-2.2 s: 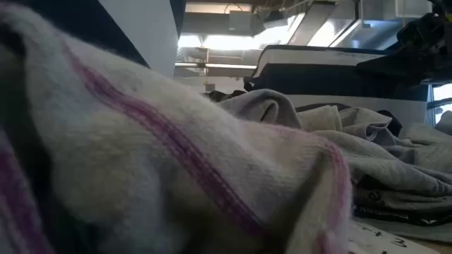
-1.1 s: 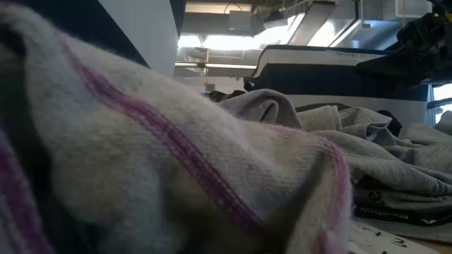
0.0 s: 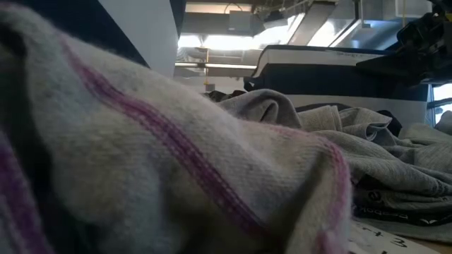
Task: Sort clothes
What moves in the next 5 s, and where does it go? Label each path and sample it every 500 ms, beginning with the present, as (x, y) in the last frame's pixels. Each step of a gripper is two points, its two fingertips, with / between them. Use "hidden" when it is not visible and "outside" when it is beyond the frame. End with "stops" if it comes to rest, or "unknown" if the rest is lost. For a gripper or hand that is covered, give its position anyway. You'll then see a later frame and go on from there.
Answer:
dark navy garment with white tag: (319, 127) (319, 127) (319, 127) (319, 127) (319, 127) (319, 127) (319, 127) (319, 127) (319, 121) (315, 104) (311, 73)
right gripper: (355, 65)/(357, 69) (353, 51)/(364, 68) (350, 35)/(379, 72) (341, 41)/(358, 74) (332, 47)/(337, 75) (328, 55)/(325, 82) (324, 83)/(330, 105) (319, 122)/(335, 129) (319, 111)/(328, 115) (318, 73)/(325, 75) (318, 39)/(325, 41)

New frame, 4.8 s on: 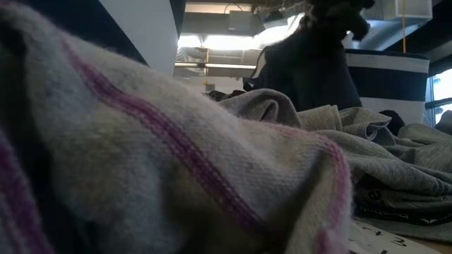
dark navy garment with white tag: (311, 87) (311, 52) (314, 23) hidden hidden hidden hidden hidden hidden hidden hidden
right gripper: (318, 39)/(325, 41) outside outside outside (309, 78)/(316, 80) (307, 81)/(321, 84) (305, 85)/(326, 90) (324, 56)/(342, 63) (345, 31)/(358, 41) (369, 35)/(379, 52) (375, 93)/(395, 105)

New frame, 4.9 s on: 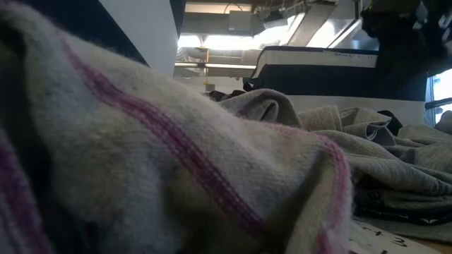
black garment: (381, 132) (381, 132) (381, 132) (380, 134) (361, 125) (337, 104) (325, 74) (312, 43) (305, 25) hidden hidden
right gripper: (376, 86)/(395, 99) (370, 120)/(394, 130) (368, 142)/(388, 148) (370, 144)/(381, 148) (356, 122)/(363, 125) (341, 100)/(348, 102) outside outside outside outside (314, 73)/(333, 78)

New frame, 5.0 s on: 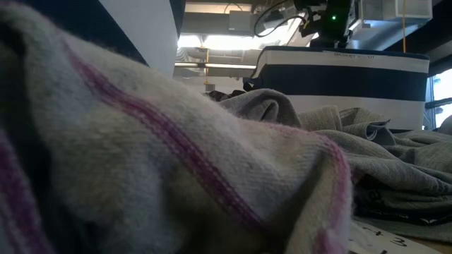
black shorts: (234, 111) (234, 111) (234, 111) (234, 111) (234, 111) (234, 111) (234, 111) (234, 111) (236, 106) (242, 79) (257, 52)
right gripper: (314, 73)/(333, 78) (307, 49)/(320, 51) outside outside (261, 21)/(268, 23) (250, 57)/(260, 63) (240, 91)/(251, 98) (236, 109)/(244, 113) (240, 96)/(246, 99) (258, 42)/(265, 45) outside

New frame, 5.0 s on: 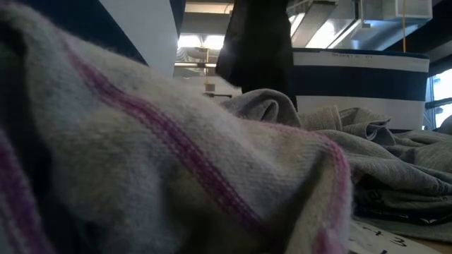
black shorts: (257, 52) (299, 27) (301, 14) (310, 40) hidden hidden hidden hidden hidden hidden hidden
right gripper: outside outside outside outside (310, 59)/(317, 61) (299, 80)/(317, 83) (305, 47)/(316, 53) outside (316, 23)/(322, 25) (315, 59)/(325, 66) (329, 102)/(349, 110)

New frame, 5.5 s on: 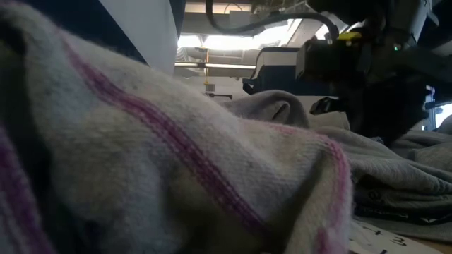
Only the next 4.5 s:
grey shirt: (357, 162) (355, 164) (352, 157) (328, 114) (305, 80) (286, 39) (259, 7) (215, 5) (200, 6) (202, 27)
right gripper: (346, 145)/(378, 152) (359, 152)/(369, 154) (346, 107)/(356, 109) (335, 30)/(344, 32) outside outside outside outside outside outside

